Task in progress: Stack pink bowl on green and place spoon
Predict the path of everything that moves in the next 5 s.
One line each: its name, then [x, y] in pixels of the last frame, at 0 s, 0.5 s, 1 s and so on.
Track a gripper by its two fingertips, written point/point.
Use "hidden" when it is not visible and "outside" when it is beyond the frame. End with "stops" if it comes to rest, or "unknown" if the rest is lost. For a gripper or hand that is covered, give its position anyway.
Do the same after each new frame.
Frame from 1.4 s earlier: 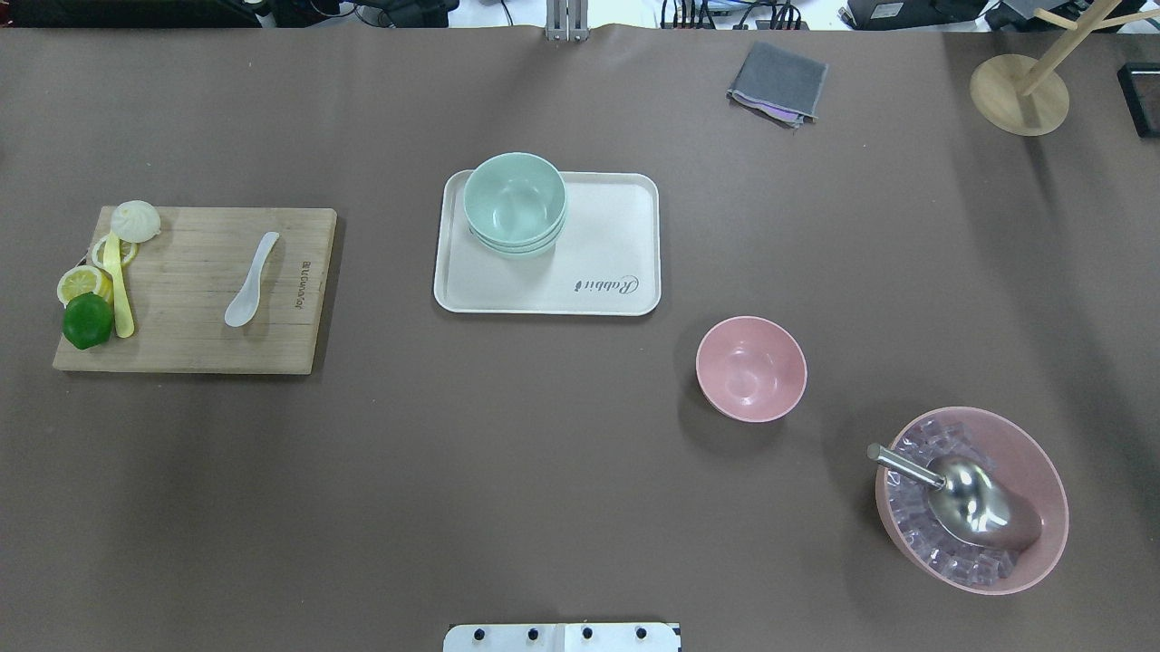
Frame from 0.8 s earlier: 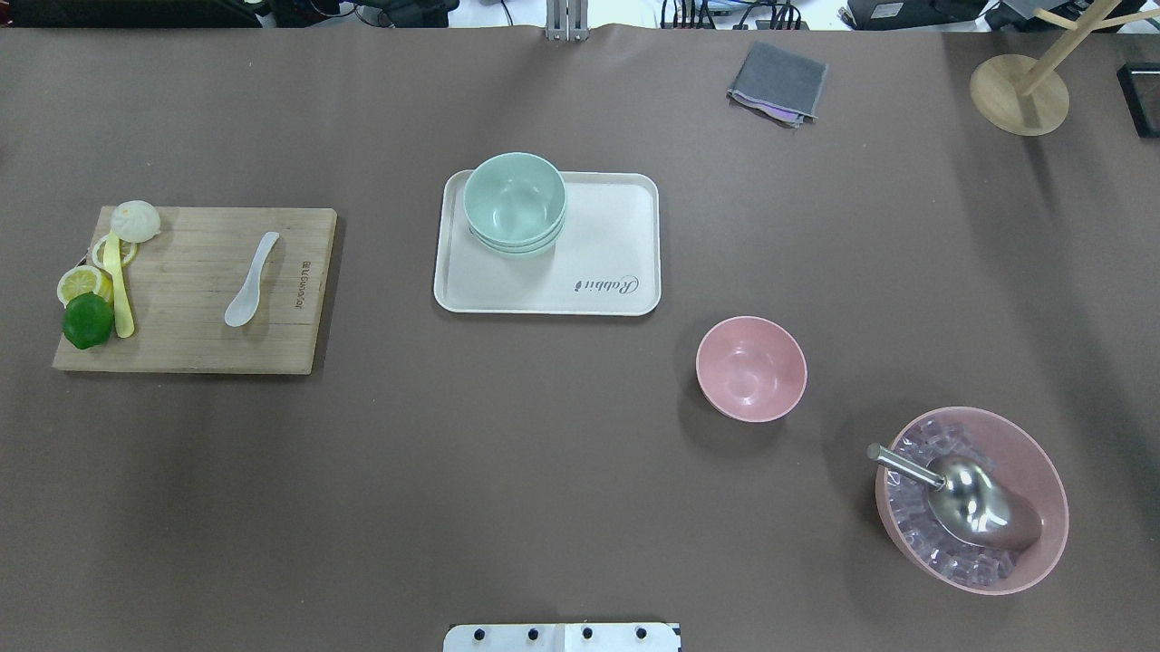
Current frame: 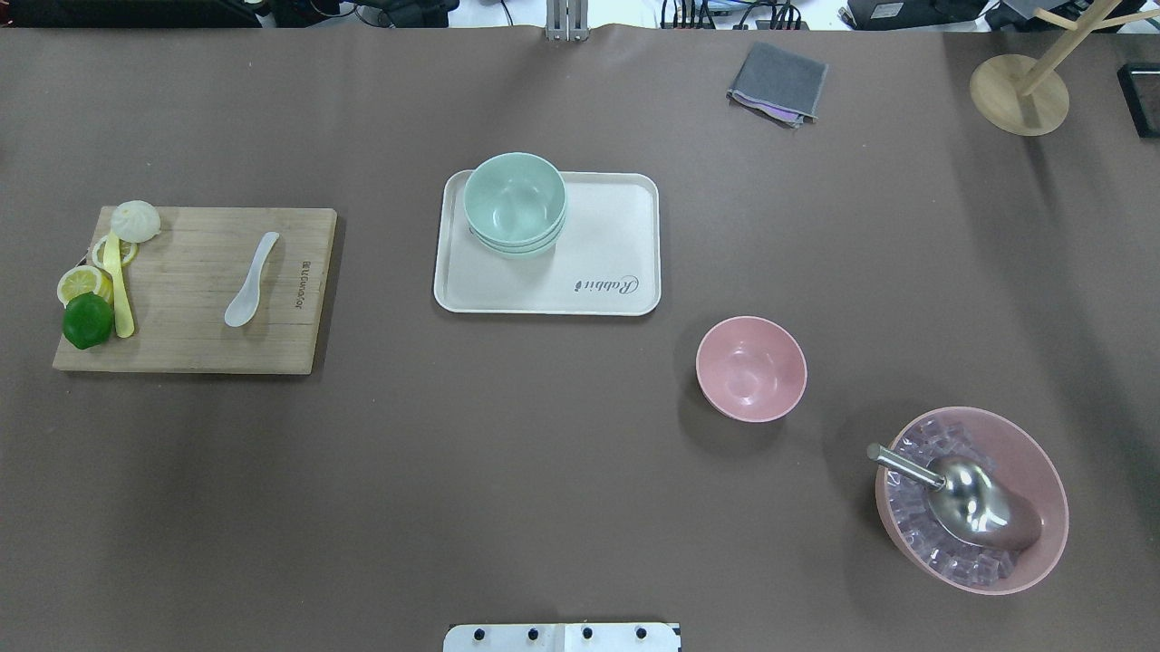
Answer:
robot's right gripper: outside outside outside outside outside outside outside outside outside [1044, 173]/[1110, 168] [942, 168]/[1007, 165]

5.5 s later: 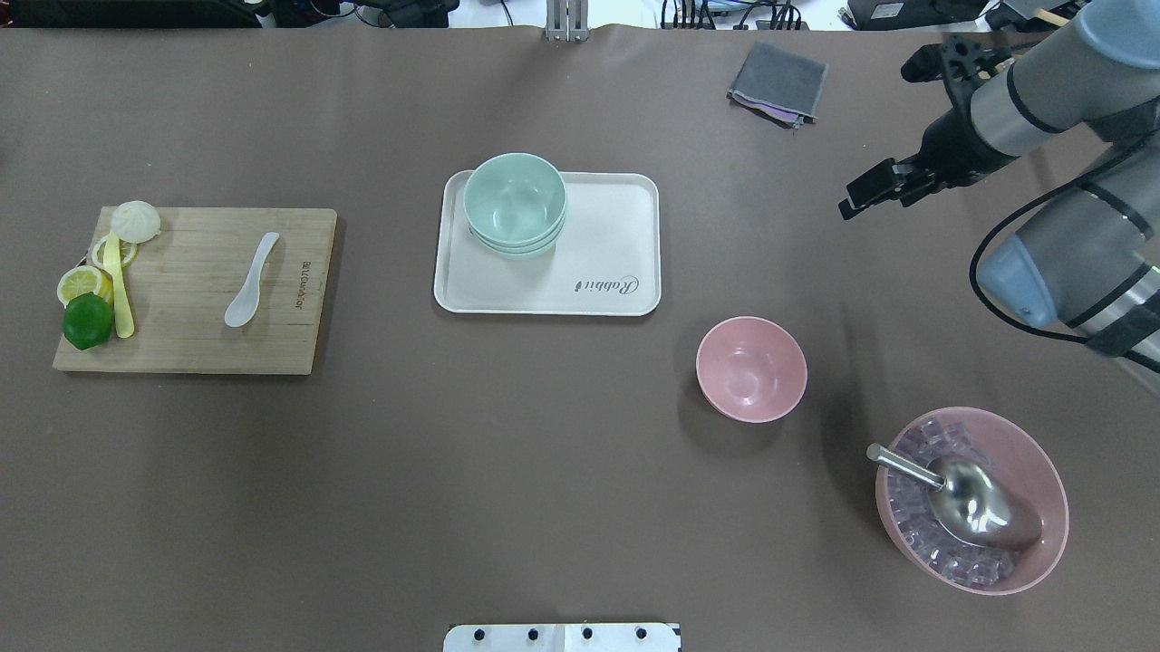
small pink bowl: [750, 369] [750, 369] [750, 369] [750, 360] [750, 350] [727, 297] [707, 271] [689, 253] [677, 240] stops
robot's left gripper: outside outside/[15, 180] outside/[36, 183] outside/[38, 182] outside/[44, 185] [81, 182]/[140, 194] [173, 194]/[230, 205] [220, 228]/[274, 242] [230, 241]/[282, 254] [239, 254]/[282, 264] [244, 259]/[278, 267]
robot's right gripper: [846, 212]/[900, 201] [769, 271]/[822, 254] [741, 331]/[787, 312] [763, 347]/[784, 338] [781, 341]/[783, 340] [762, 293]/[764, 293] [740, 266]/[743, 266] [721, 250]/[723, 250] [716, 246]/[718, 246] stops

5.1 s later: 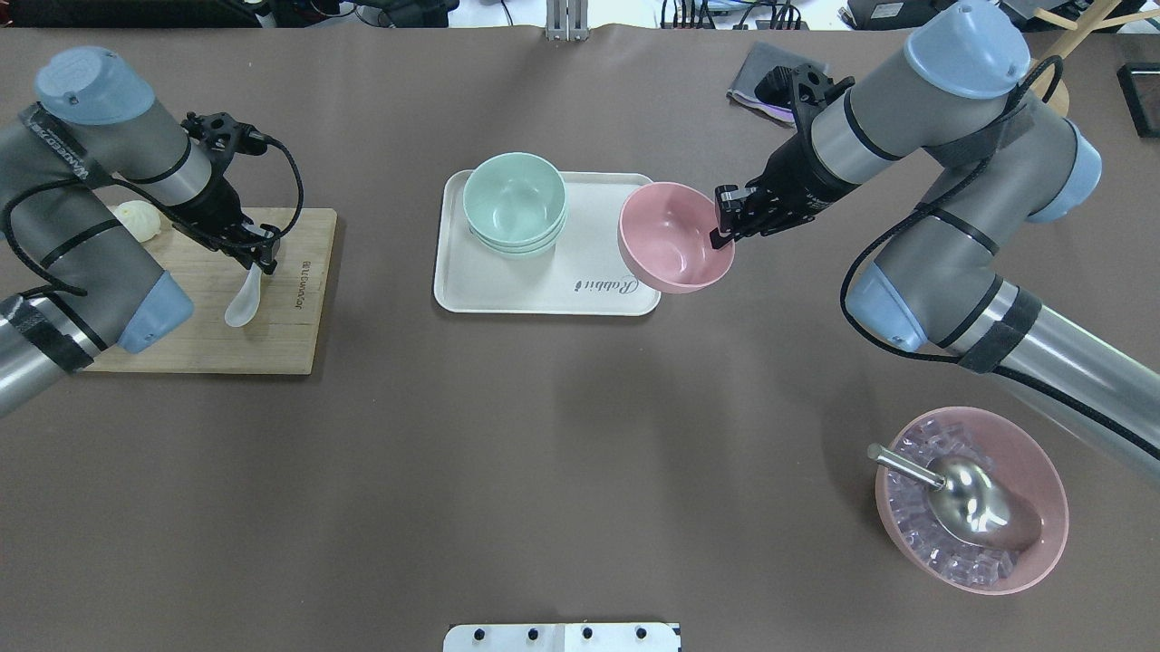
small pink bowl: [676, 237] [673, 232] [634, 197] [521, 154] [517, 163] [514, 172] [513, 173] [513, 177] [513, 185] stops
white soup spoon: [250, 284] [249, 273] [205, 212] [189, 192] [188, 192] [188, 192] [188, 191] [221, 182] [267, 170] [313, 158] [440, 150]
robot's left gripper: [246, 260]/[277, 267] [258, 253]/[268, 255] [213, 191]/[223, 191] [199, 172]/[208, 171] [197, 172]/[207, 171] [198, 173]/[207, 172] [200, 171]/[209, 170] [200, 171]/[209, 170] [211, 161]/[220, 159] [312, 138]/[322, 135] [441, 119]/[452, 117]
robot's right gripper: [715, 243]/[717, 243] [713, 238]/[715, 239] [677, 205]/[680, 205] [569, 168]/[571, 169] [537, 173]/[540, 174] [558, 186]/[561, 187] [560, 186]/[563, 186] [554, 181]/[568, 185] [531, 171]/[589, 185] [542, 155]/[605, 173] [588, 144]/[649, 164]

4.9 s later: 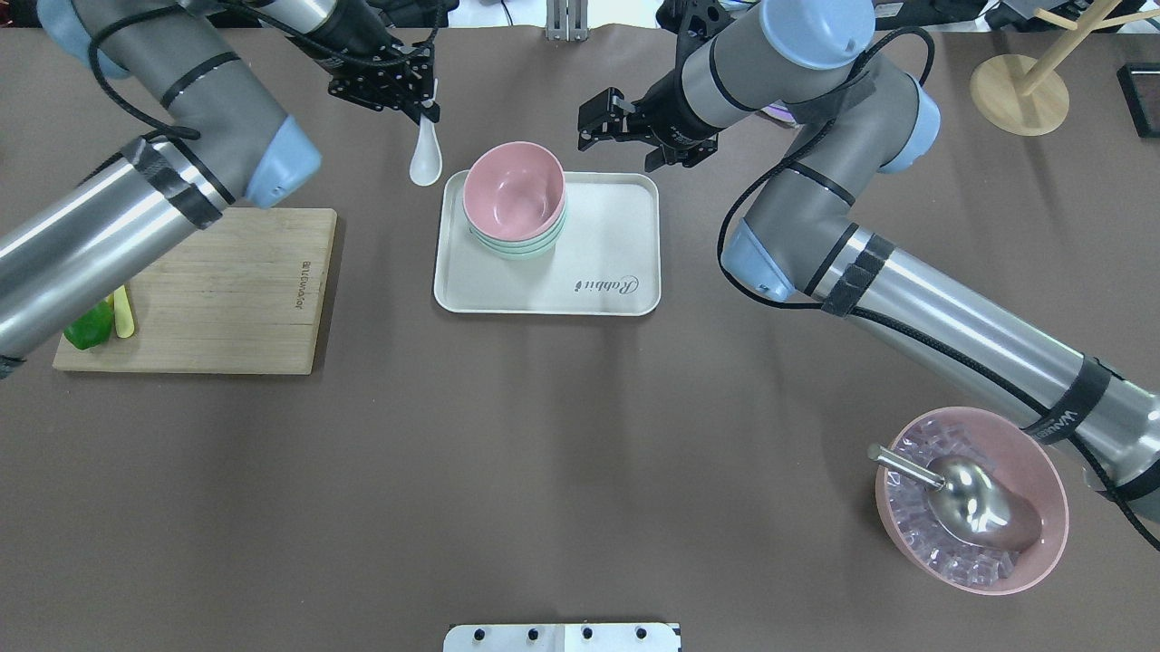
white soup spoon: [426, 143] [514, 186] [536, 199] stops
robot's left gripper: [424, 121]/[435, 119] [510, 153]/[520, 152] [528, 165]/[549, 164] [474, 121]/[535, 110] [326, 32]/[390, 18] [130, 26]/[195, 29] [16, 54]/[81, 59] outside outside outside outside
robot's right gripper: [583, 145]/[644, 164] [596, 145]/[656, 164] [599, 147]/[658, 166] [599, 146]/[659, 165] [662, 131]/[720, 152] [856, 110]/[908, 127] [1063, 157]/[1120, 155] [1154, 192]/outside outside outside outside

